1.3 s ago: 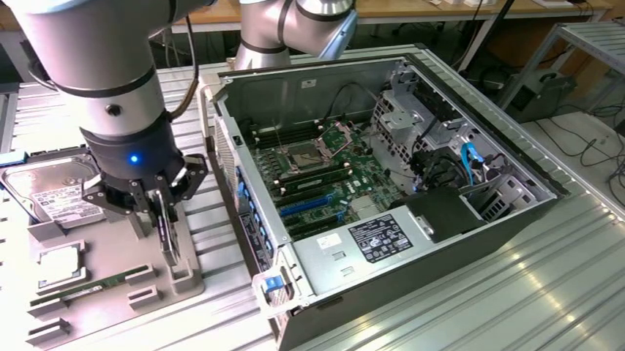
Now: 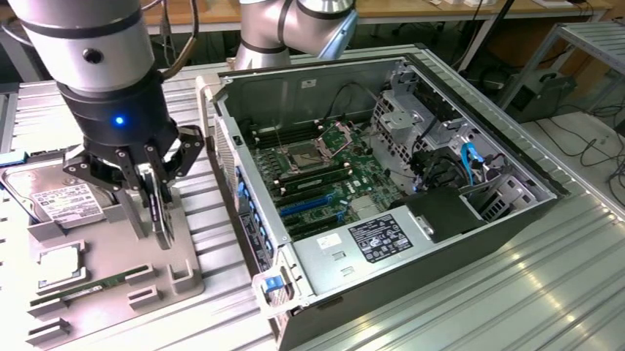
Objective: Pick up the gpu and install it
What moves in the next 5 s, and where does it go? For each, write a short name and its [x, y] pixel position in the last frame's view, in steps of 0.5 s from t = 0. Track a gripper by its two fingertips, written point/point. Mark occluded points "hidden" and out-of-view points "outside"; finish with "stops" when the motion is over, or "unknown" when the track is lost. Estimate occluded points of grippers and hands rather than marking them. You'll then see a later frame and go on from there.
graphics card: [158, 207] [155, 198] [152, 188] [149, 179] [145, 168] [140, 156] [136, 144] [132, 134] stops
gripper: [166, 198]/[151, 202] [163, 190]/[148, 194] [160, 180]/[145, 184] [157, 169]/[140, 172] [153, 158]/[136, 162] [150, 146]/[131, 150] [146, 135]/[127, 139] [143, 125]/[123, 128] stops

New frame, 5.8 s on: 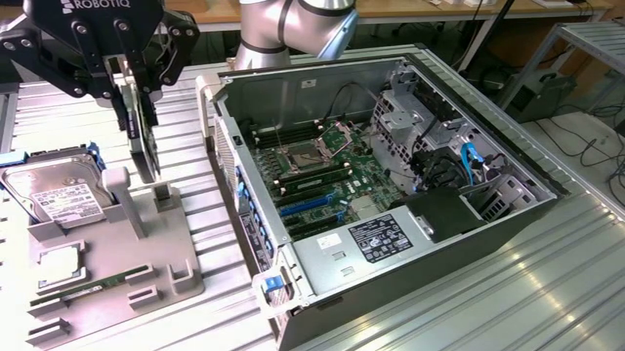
graphics card: [140, 131] [146, 128] [150, 127] [159, 125] [164, 124] [170, 122] [176, 121] [180, 120] [185, 120] [191, 118] [199, 117]
gripper: [150, 121]/[131, 124] [155, 119]/[136, 123] [160, 118]/[141, 122] [167, 117]/[148, 121] [173, 116]/[154, 119] [177, 116]/[159, 119] [182, 115]/[163, 118] [186, 114]/[168, 117] [191, 113]/[174, 116] [198, 112]/[181, 115] [204, 111]/[187, 114]

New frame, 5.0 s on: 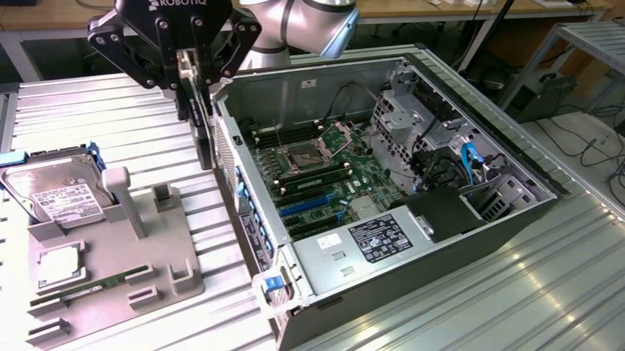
graphics card: [199, 117] [205, 116] [210, 115] [215, 114] [220, 113] [226, 112] [232, 110] [238, 109] [289, 101] [326, 95] [347, 92]
gripper: [204, 111]/[187, 114] [209, 110]/[192, 113] [214, 109]/[197, 112] [219, 109]/[202, 112] [224, 108]/[207, 111] [230, 107]/[213, 110] [236, 106]/[220, 109] [242, 105]/[226, 108] [282, 98]/[268, 101] [324, 92]/[311, 94] [346, 89]/[333, 91]

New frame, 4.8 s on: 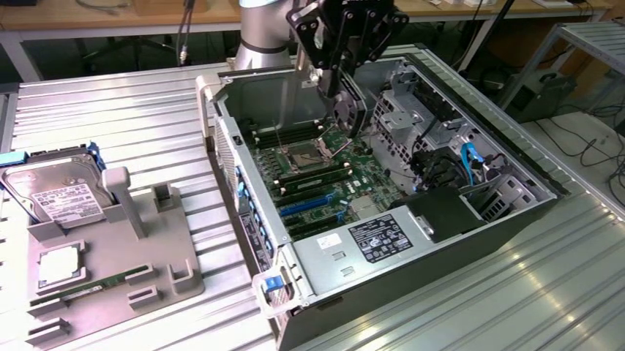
graphics card: [340, 93] [357, 90] [366, 88] [370, 88] [370, 88] [370, 88] [369, 87] [368, 86] [366, 85] [363, 83] [361, 82]
gripper: [339, 90]/[326, 92] [364, 86]/[352, 88] [372, 85]/[360, 87] stops

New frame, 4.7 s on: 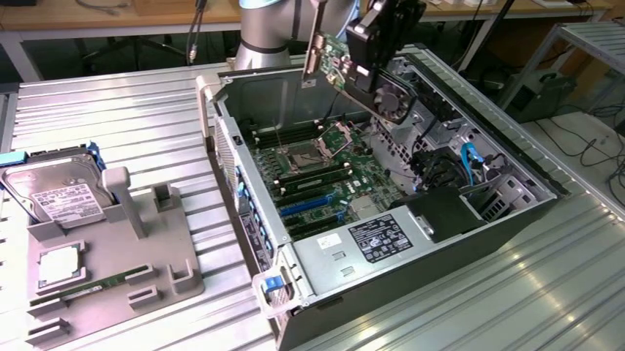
graphics card: [362, 83] [360, 82] [358, 81] [356, 79] [354, 79] [352, 79] stops

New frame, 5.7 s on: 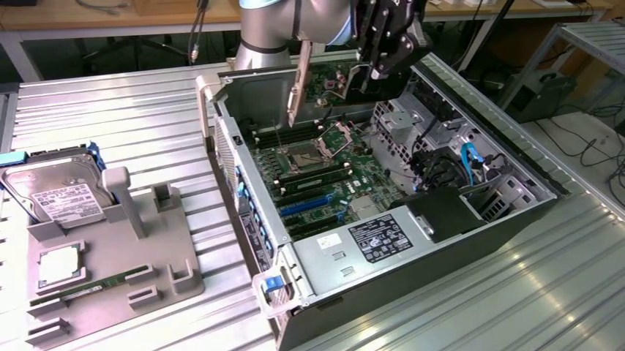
graphics card: [348, 81] [348, 82] [349, 82] [349, 83] [348, 84] [346, 87] [344, 88] [344, 89] [344, 90] [342, 95] [341, 98]
gripper: [361, 81]/[367, 89] [360, 81]/[368, 89] [360, 81]/[368, 89] [359, 81]/[368, 89] [358, 83]/[368, 91] [358, 86]/[366, 94] [358, 88]/[366, 96] [358, 88]/[366, 96] [357, 89]/[365, 97] [356, 94]/[364, 102] [354, 99]/[362, 107]

